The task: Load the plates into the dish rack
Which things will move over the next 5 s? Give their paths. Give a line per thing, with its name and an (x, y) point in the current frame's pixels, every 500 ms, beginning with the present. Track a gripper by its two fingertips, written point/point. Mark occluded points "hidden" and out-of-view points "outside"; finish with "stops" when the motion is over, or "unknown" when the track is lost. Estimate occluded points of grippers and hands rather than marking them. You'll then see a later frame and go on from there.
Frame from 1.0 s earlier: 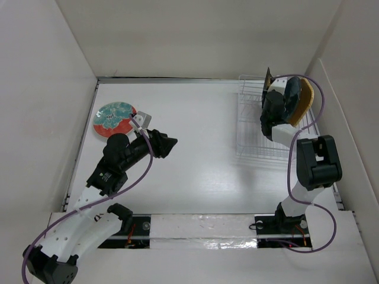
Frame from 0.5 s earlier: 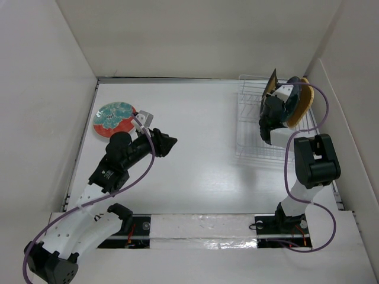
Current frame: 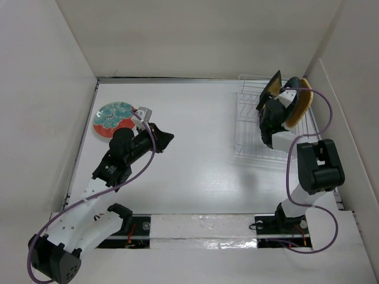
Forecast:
red and teal floral plate: (115, 120) (115, 120) (115, 120) (115, 120) (115, 120) (118, 119) (125, 117) (140, 113) (157, 112) (162, 115) (168, 119)
robot's left gripper: (172, 134)/(173, 135) (170, 126)/(174, 125) (136, 126)/(144, 115) (101, 148)/(105, 131) (106, 143)/(111, 129) (112, 133)/(112, 131) (112, 126)/(113, 124) (124, 123)/(124, 122) (137, 121)/(137, 120) (144, 124)/(144, 123) (142, 129)/(146, 123)
robot's right gripper: (268, 100)/(283, 107) (279, 92)/(284, 95) (244, 111)/(244, 111) (245, 112)/(249, 113) (244, 113)/(249, 113) (248, 111)/(253, 112) (242, 112)/(253, 112) (207, 115)/(218, 113) (183, 113)/(193, 112) (174, 117)/(179, 116) (178, 118)/(179, 118)

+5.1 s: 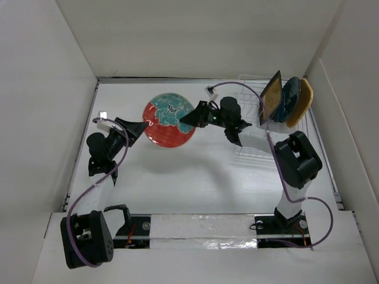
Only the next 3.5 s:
red and teal floral plate: (169, 120) (239, 88) (262, 82) (259, 91) (255, 96) stops
robot's left gripper: (142, 128)/(146, 122) (159, 124)/(164, 122) (175, 129)/(182, 133) (172, 129)/(181, 132) (171, 129)/(180, 132) (171, 129)/(181, 132) (168, 126)/(178, 130) (152, 119)/(165, 123)
robot's right gripper: (182, 118)/(183, 118) (255, 87)/(256, 88) (272, 83)/(274, 83) (270, 92)/(272, 92) (263, 95)/(265, 95) (263, 84)/(275, 86) (242, 88)/(260, 89) (223, 131)/(223, 131)

